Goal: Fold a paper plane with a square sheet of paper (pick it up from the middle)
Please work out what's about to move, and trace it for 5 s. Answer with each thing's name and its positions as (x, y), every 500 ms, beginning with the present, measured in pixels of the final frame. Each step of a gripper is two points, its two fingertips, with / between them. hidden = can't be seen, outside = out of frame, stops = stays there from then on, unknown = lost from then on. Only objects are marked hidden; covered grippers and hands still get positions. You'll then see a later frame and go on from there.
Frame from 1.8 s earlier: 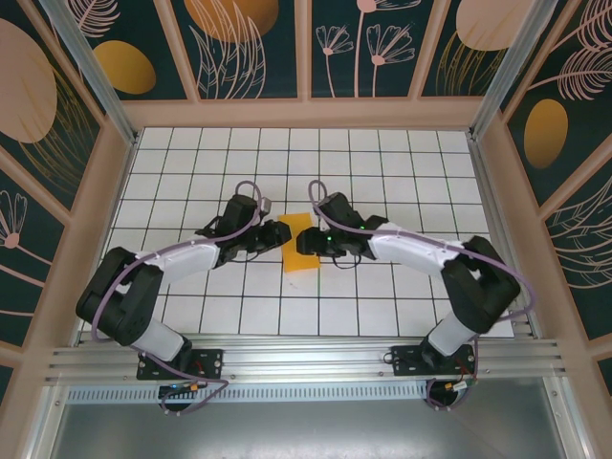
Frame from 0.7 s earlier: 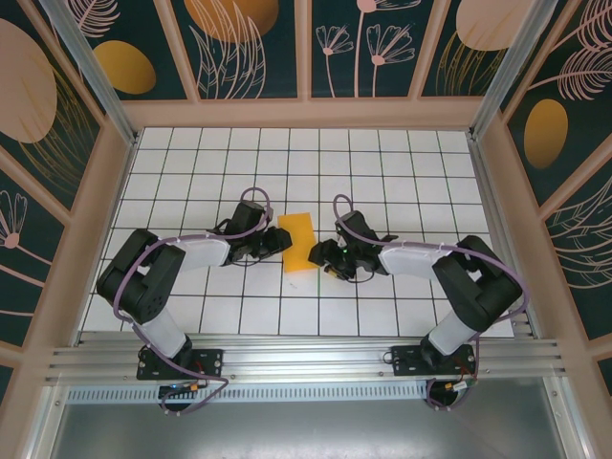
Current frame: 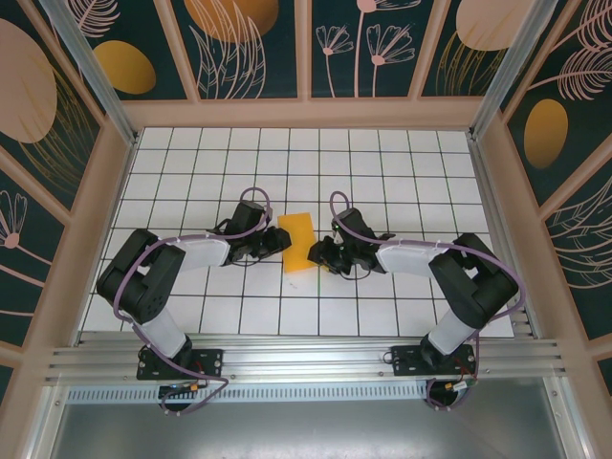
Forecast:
robot's left gripper: (283, 245)/(290, 242) (283, 231)/(289, 228) (284, 236)/(288, 234) (284, 237)/(288, 235) (278, 228)/(283, 226) stops
robot's right gripper: (310, 258)/(317, 263) (314, 259)/(319, 262) (316, 258)/(318, 260) (301, 241)/(302, 242) (295, 244)/(296, 244) stops

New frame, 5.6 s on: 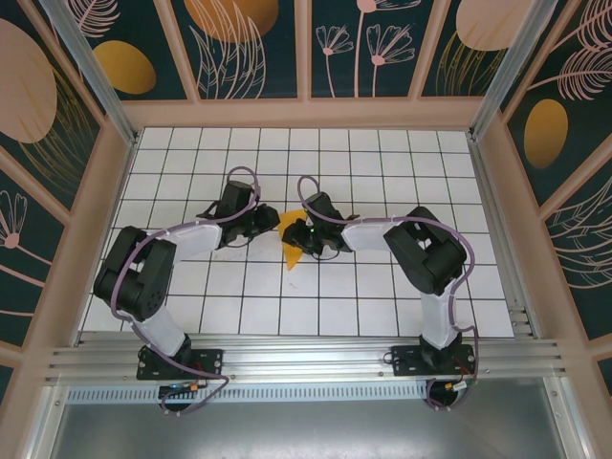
robot's left gripper: (273, 221)/(277, 219) (276, 232)/(277, 231) (283, 239)/(283, 239) (283, 243)/(283, 243) (284, 243)/(285, 243) (284, 243)/(284, 243) (284, 243)/(284, 243) (284, 243)/(284, 243) (280, 234)/(282, 233) stops
robot's right gripper: (285, 240)/(293, 244) (291, 244)/(291, 244) (291, 244)/(291, 244) (292, 245)/(292, 245) (293, 245)/(293, 245) (292, 243)/(293, 243) (295, 243)/(295, 243) (298, 251)/(298, 251) stops

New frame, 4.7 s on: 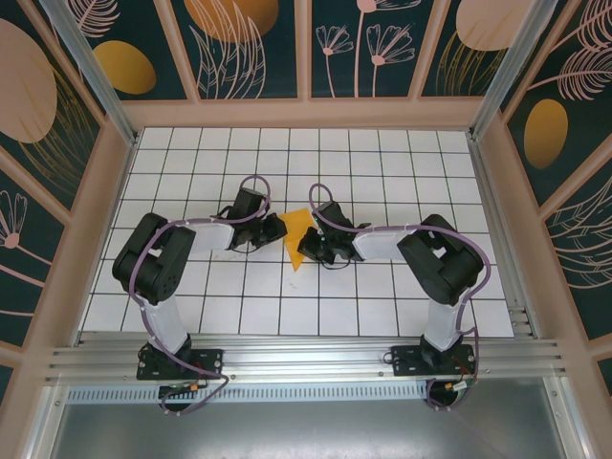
robot's left gripper: (283, 232)/(285, 231) (282, 234)/(285, 232) (284, 229)/(287, 228) (290, 240)/(290, 240) (288, 245)/(288, 245) stops
robot's right gripper: (301, 250)/(301, 250) (300, 250)/(301, 250) (300, 249)/(301, 250) (300, 249)/(300, 249) (300, 249)/(300, 249) (296, 248)/(296, 248) (295, 262)/(295, 262) (294, 264)/(295, 264) (293, 268)/(294, 268) (298, 249)/(299, 250) (303, 246)/(303, 247)

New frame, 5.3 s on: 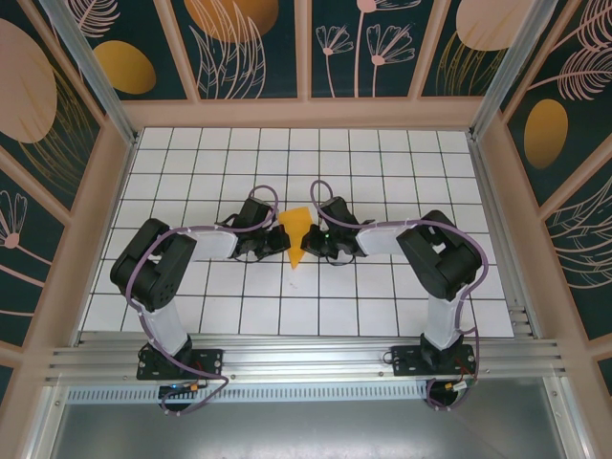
robot's left gripper: (287, 245)/(288, 245) (287, 245)/(288, 244) (287, 244)/(287, 244) (283, 240)/(286, 239) (290, 259)/(291, 258) (287, 264)/(287, 264) (287, 264)/(288, 264) (286, 265)/(287, 265) (288, 268)/(291, 267) (286, 270)/(287, 269) (286, 269)/(286, 269)
robot's right gripper: (303, 247)/(304, 247) (305, 239)/(306, 239) (307, 240)/(307, 240) (303, 249)/(303, 249) (303, 248)/(304, 248) (303, 248)/(304, 248) (298, 239)/(298, 239) (297, 251)/(297, 251) (297, 255)/(297, 255) (297, 254)/(297, 254) (291, 257)/(292, 257)

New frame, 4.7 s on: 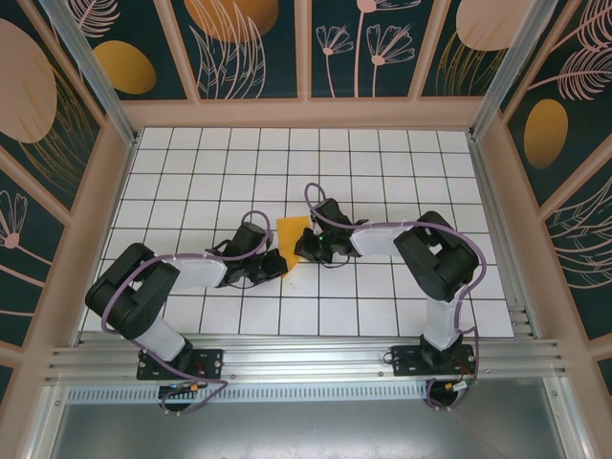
robot's left gripper: (285, 270)/(286, 269) (286, 269)/(286, 269) (285, 270)/(286, 270) (285, 270)/(286, 270) (285, 270)/(285, 270) (283, 270)/(284, 270) (290, 262)/(292, 261) (288, 269)/(290, 268) (282, 274)/(284, 274) (281, 278)/(281, 278) (278, 281)/(279, 281)
robot's right gripper: (296, 253)/(297, 254) (291, 262)/(291, 262) (292, 262)/(292, 262) (305, 246)/(306, 247) (309, 230)/(309, 230) (298, 254)/(298, 254) stops

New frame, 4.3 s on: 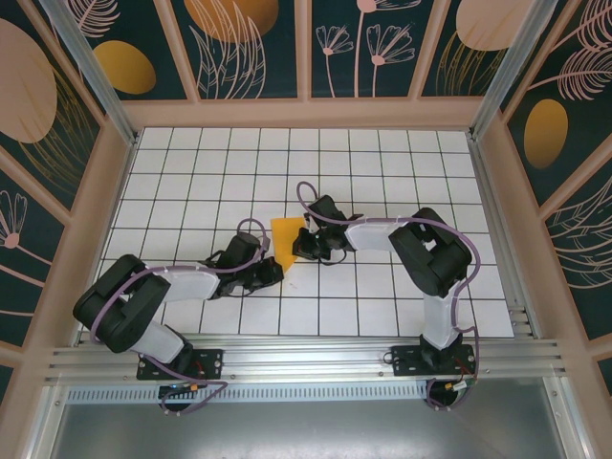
orange paper sheet: (289, 242) (289, 242) (289, 241) (289, 241) (289, 241) (289, 240) (289, 240) (289, 240) (295, 241) (303, 243) (310, 245)
robot's left gripper: (282, 276)/(283, 276) (280, 280)/(280, 280) (275, 261)/(283, 259) (280, 250)/(285, 249) (277, 248)/(278, 247) (276, 249)/(276, 249) (275, 249)/(276, 249) (274, 249)/(275, 249) (261, 237)/(277, 232) (260, 226)/(283, 227) (278, 233)/(297, 241)
robot's right gripper: (296, 253)/(296, 253) (296, 253)/(296, 254) (293, 236)/(301, 239) (312, 235)/(324, 240) (304, 243)/(315, 248) (299, 244)/(309, 248) (299, 242)/(306, 246) (297, 242)/(300, 244) (304, 230)/(304, 230) (317, 226)/(317, 226) (318, 234)/(318, 234)

